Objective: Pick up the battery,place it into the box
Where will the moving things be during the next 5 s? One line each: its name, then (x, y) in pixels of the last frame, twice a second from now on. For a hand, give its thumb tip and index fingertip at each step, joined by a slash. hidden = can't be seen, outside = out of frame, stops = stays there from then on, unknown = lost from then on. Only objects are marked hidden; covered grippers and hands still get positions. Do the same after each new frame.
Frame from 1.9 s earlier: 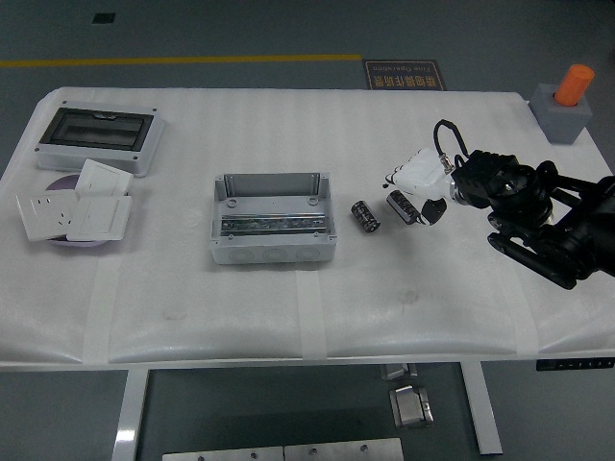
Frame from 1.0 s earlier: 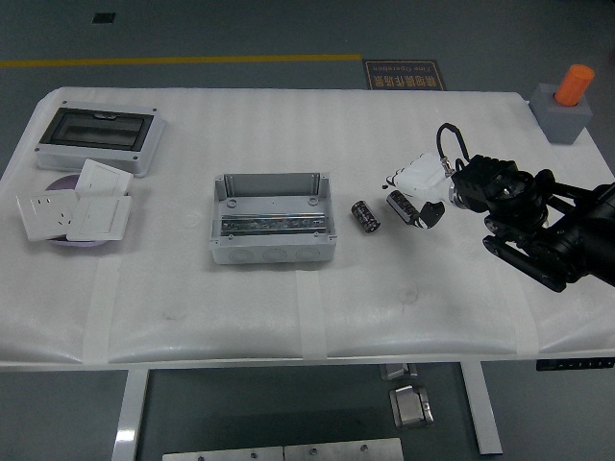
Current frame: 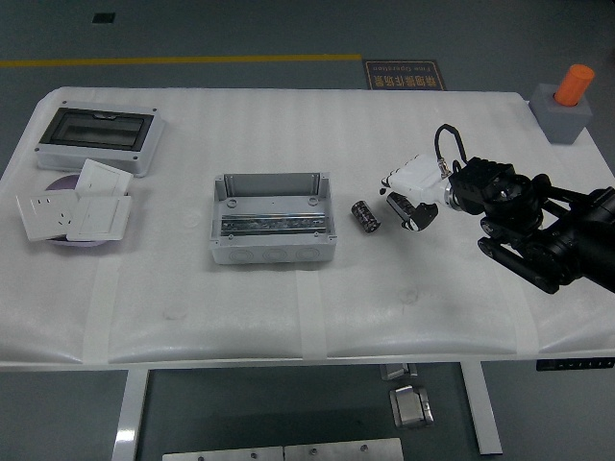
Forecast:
long black cylindrical battery: (403, 207) (405, 210) (405, 210) (405, 210) (405, 210) (405, 210) (405, 210) (401, 209) (395, 194) (326, 160) (291, 170)
white five-fingered robot hand: (403, 226)/(381, 192) (401, 210)/(388, 197) (399, 209)/(381, 191) (400, 225)/(371, 177) (413, 229)/(381, 175) (415, 233)/(384, 183) (414, 227)/(391, 192) (412, 223)/(387, 192) (405, 210)/(382, 174) (334, 182)/(315, 135) (298, 193)/(281, 144)

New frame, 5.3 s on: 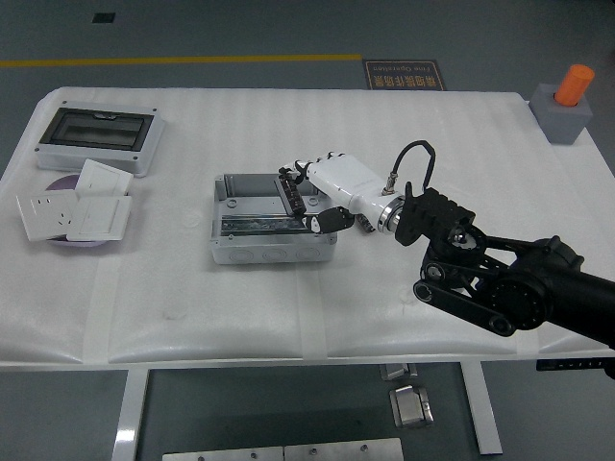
long black cylindrical battery: (290, 195) (294, 235) stops
short black cylindrical battery: (365, 216) (365, 216) (365, 216) (365, 216) (365, 216) (365, 216) (365, 216) (365, 217) (366, 213) (352, 191) (308, 182)
white five-fingered robot hand: (298, 217)/(281, 171) (318, 234)/(310, 163) (369, 235)/(355, 168) (368, 228)/(351, 170) (372, 226)/(353, 182) (370, 230)/(353, 193) (370, 231)/(353, 196) (369, 230)/(357, 198) (371, 226)/(359, 196) (357, 206)/(345, 172) (312, 199)/(302, 161)

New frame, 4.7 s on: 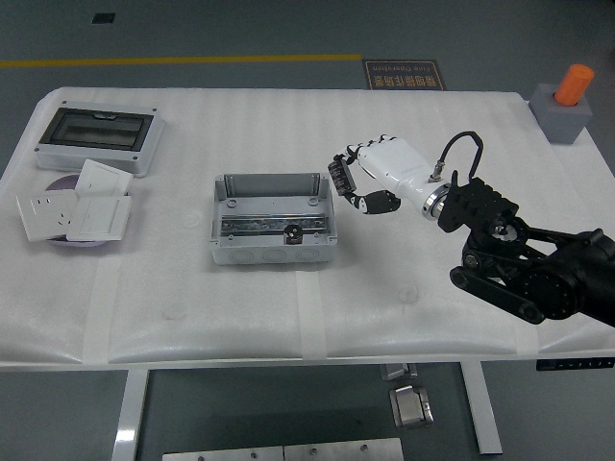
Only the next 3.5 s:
short black cylindrical battery: (342, 178) (297, 187) (303, 209) (307, 232) stops
white five-fingered robot hand: (346, 195)/(335, 158) (301, 204)/(292, 163) (306, 216)/(303, 160) (345, 202)/(357, 129) (425, 164)/(460, 96) (515, 119)/(565, 68) (554, 99)/(606, 56) (562, 97)/(613, 56)

